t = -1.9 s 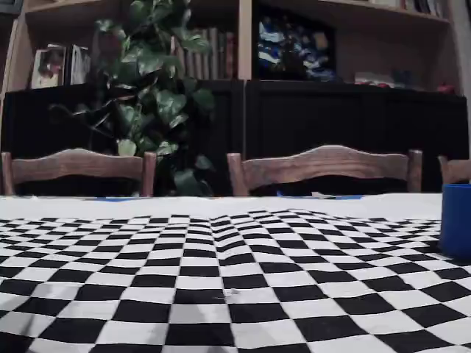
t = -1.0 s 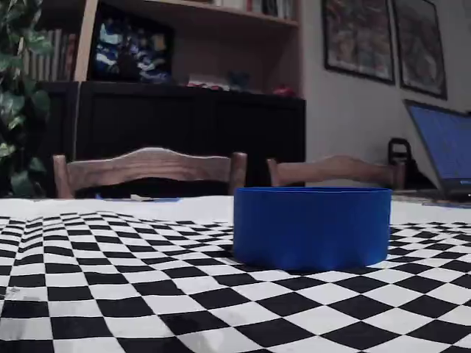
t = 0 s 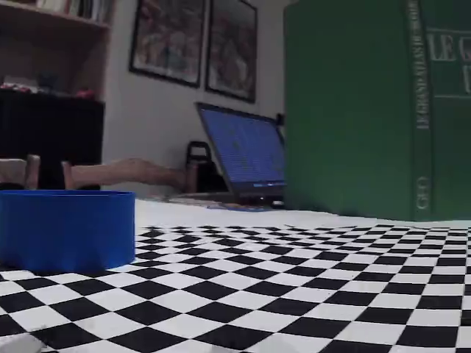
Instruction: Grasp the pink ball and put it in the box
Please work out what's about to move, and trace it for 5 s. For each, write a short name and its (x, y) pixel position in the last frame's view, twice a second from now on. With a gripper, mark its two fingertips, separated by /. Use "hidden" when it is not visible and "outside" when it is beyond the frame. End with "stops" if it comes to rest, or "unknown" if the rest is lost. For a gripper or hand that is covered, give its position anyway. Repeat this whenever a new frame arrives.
pink faceted ball: hidden hidden hidden (266, 263) (258, 264) (249, 264) (241, 264) (233, 264) (229, 264) (224, 263) (221, 263)
white robot gripper: outside outside outside outside outside (138, 14)/(289, 7) (138, 56)/(290, 50) (137, 98)/(291, 93) (141, 120)/(290, 116) (145, 142)/(288, 138) (149, 161)/(287, 159)

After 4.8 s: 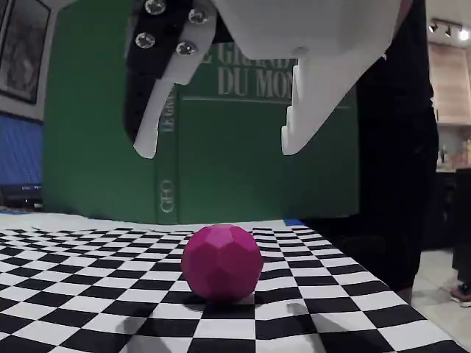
white robot gripper: (147, 155)/(288, 152) (152, 170)/(286, 168) (156, 186)/(285, 184) (160, 201)/(284, 200) (161, 216)/(284, 215) (161, 232)/(285, 231) (161, 245)/(285, 244) (161, 253)/(285, 252) (162, 260)/(285, 259) (162, 268)/(285, 267) (161, 276)/(286, 275)

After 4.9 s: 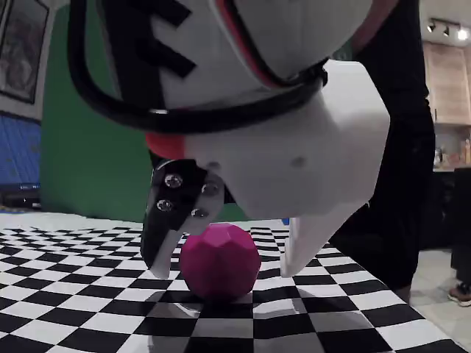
pink faceted ball: (219, 263) (220, 263) (225, 263) (233, 255) (238, 235) (244, 215) (247, 173) (246, 96) (246, 83) (246, 74) (246, 71)
white robot gripper: (161, 276)/(286, 275) (161, 278)/(286, 277) (160, 280)/(286, 279) (165, 274)/(286, 273) (180, 257)/(286, 255) (194, 240)/(286, 238) (203, 199)/(285, 196) (204, 121)/(283, 118) (204, 109)/(282, 106) (205, 101)/(281, 97) (205, 97)/(281, 94)

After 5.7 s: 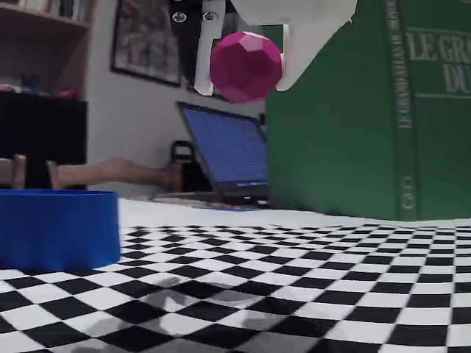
pink faceted ball: (246, 67) (246, 66) (246, 65) (247, 64) (247, 64) (246, 71) (246, 81) (246, 94) (247, 106) (247, 118) (247, 130)
white robot gripper: (205, 93)/(281, 89) (205, 91)/(281, 87) (206, 90)/(281, 86) (207, 90)/(282, 86) (208, 90)/(283, 85) (208, 96)/(280, 92) (208, 104)/(279, 101) (210, 116)/(278, 113) (212, 128)/(276, 125) (213, 140)/(274, 138) (214, 151)/(272, 150)

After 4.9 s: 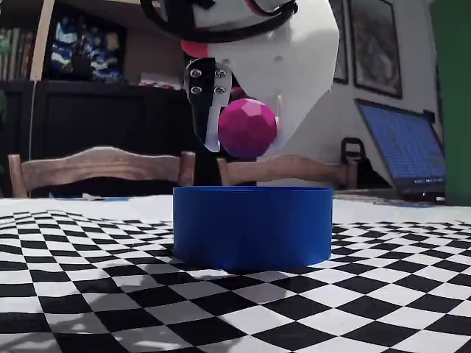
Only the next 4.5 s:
pink faceted ball: (247, 128) (247, 136) (247, 144) (247, 146) (247, 146) (247, 146) hidden hidden hidden hidden
white robot gripper: (213, 149)/(272, 149) (214, 156)/(273, 155) (215, 163)/(274, 161) (216, 164)/(274, 161) (217, 163)/(274, 161) (217, 163)/(274, 160) outside outside outside outside

